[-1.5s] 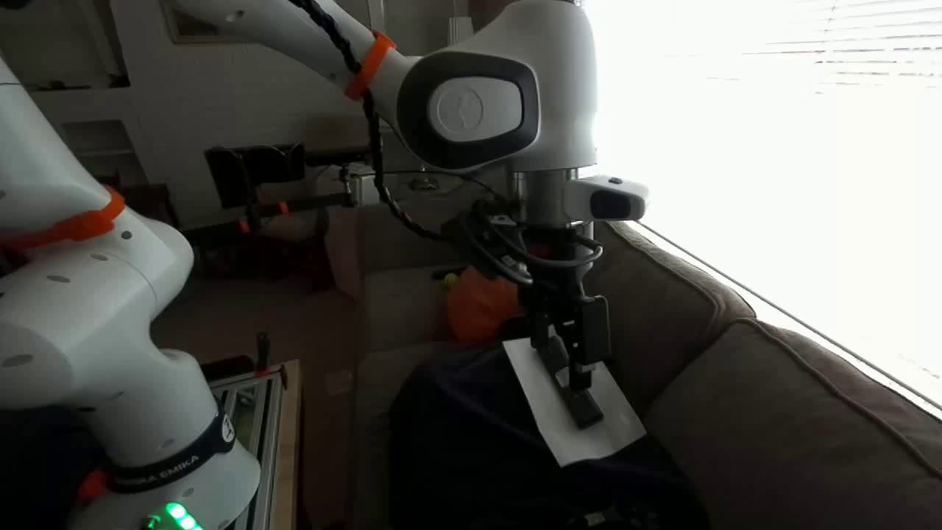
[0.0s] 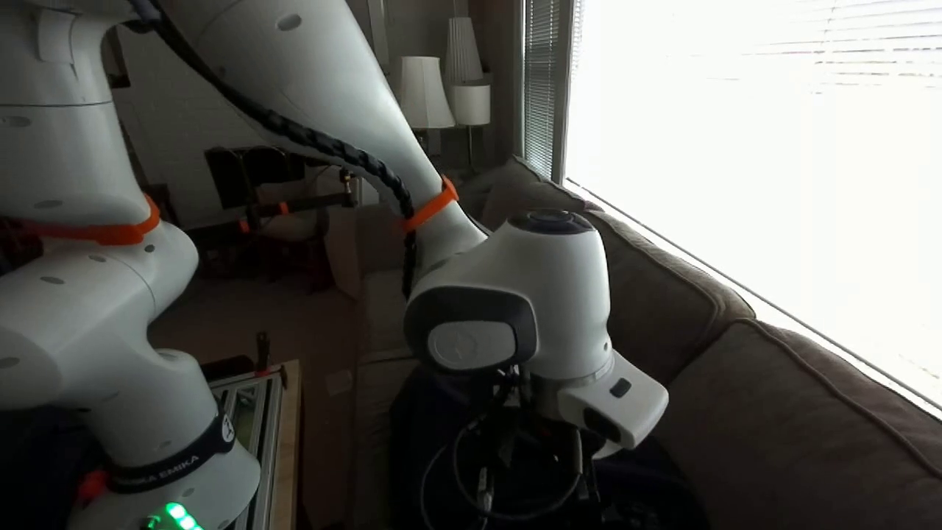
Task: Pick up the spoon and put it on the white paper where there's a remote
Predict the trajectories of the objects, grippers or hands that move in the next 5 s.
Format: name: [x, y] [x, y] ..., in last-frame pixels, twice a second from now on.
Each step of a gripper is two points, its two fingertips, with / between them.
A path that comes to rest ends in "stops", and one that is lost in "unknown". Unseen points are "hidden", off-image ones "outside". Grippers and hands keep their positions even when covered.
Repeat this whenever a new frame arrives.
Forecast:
gripper: outside/[572, 471] outside/[570, 503] outside/[580, 499] outside/[601, 527] outside outside outside outside outside outside outside

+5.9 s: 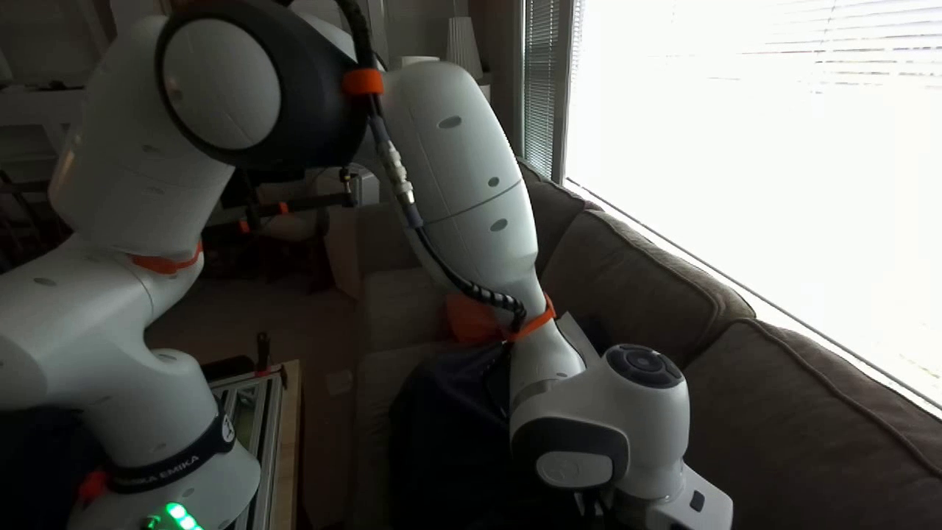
metal spoon: hidden hidden [671, 526] [680, 523] [695, 523] [679, 518] [670, 517] [664, 518] stops
gripper: outside outside outside outside outside outside outside [656, 522]/[650, 523] outside outside [661, 526]/[655, 528]

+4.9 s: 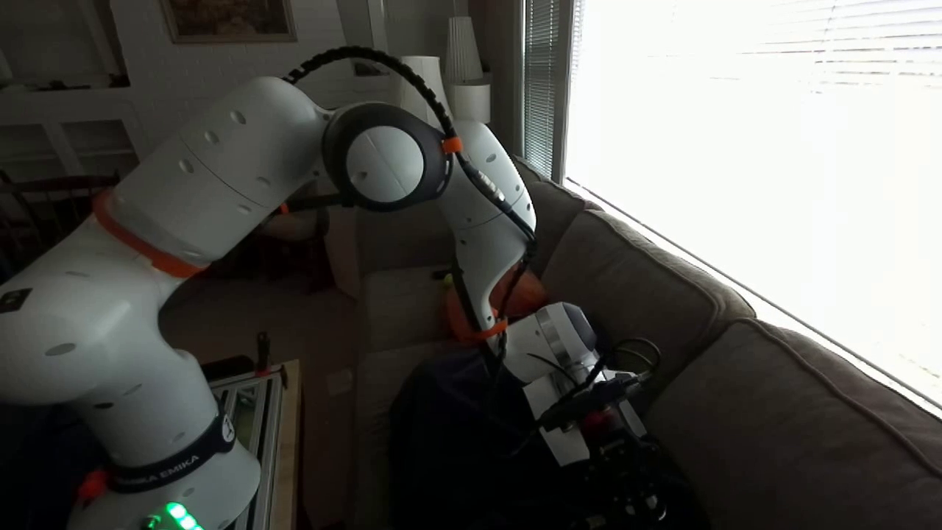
metal spoon: [656, 515] [661, 513] [664, 513] [668, 513] [671, 512] [668, 511] [663, 512] [646, 519] [640, 525] stops
gripper: [660, 527]/[654, 529] [670, 523]/[665, 526] [672, 520]/[668, 524] [679, 519]/[675, 523] [681, 515]/[677, 520] [673, 511]/[669, 516] [669, 512]/[665, 517] [657, 527]/outside outside outside outside

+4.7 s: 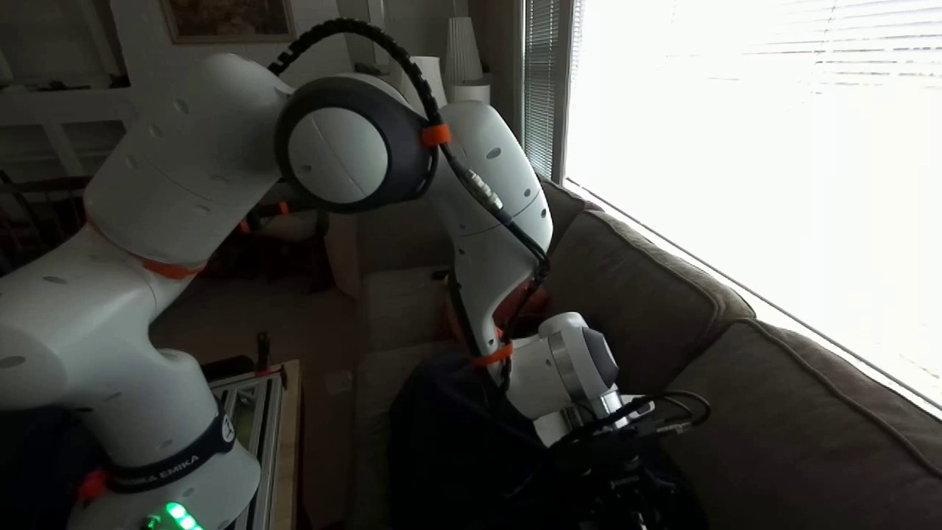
metal spoon: [642, 527] [646, 527] [642, 519] [622, 515] [590, 517] [556, 525] [527, 522] [527, 526] hidden hidden hidden
gripper: outside outside outside [638, 527]/[631, 527] [604, 526]/[597, 524] [570, 517]/[564, 513] [548, 520]/[543, 514] [542, 524]/[538, 519] outside outside outside

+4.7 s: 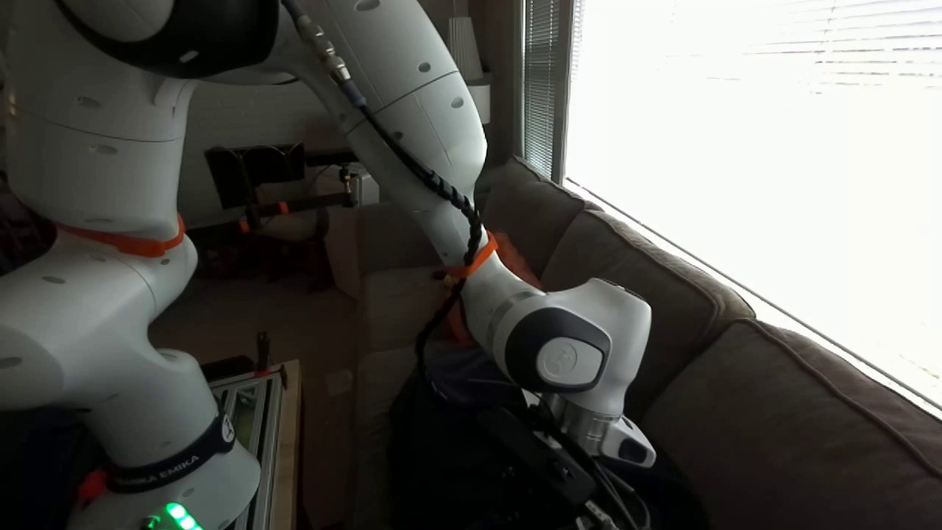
metal spoon: hidden [506, 505] [498, 460] [501, 410] [507, 389] [509, 376] [512, 373] [525, 373] [534, 376] [538, 379] [543, 382]
gripper: outside [526, 510]/[521, 506] [517, 446]/[511, 444] [516, 396]/[511, 395] [521, 382]/[517, 381] [525, 370]/[521, 369] [526, 365]/[522, 365] [529, 365]/[524, 365] [541, 373]/[536, 373] stops

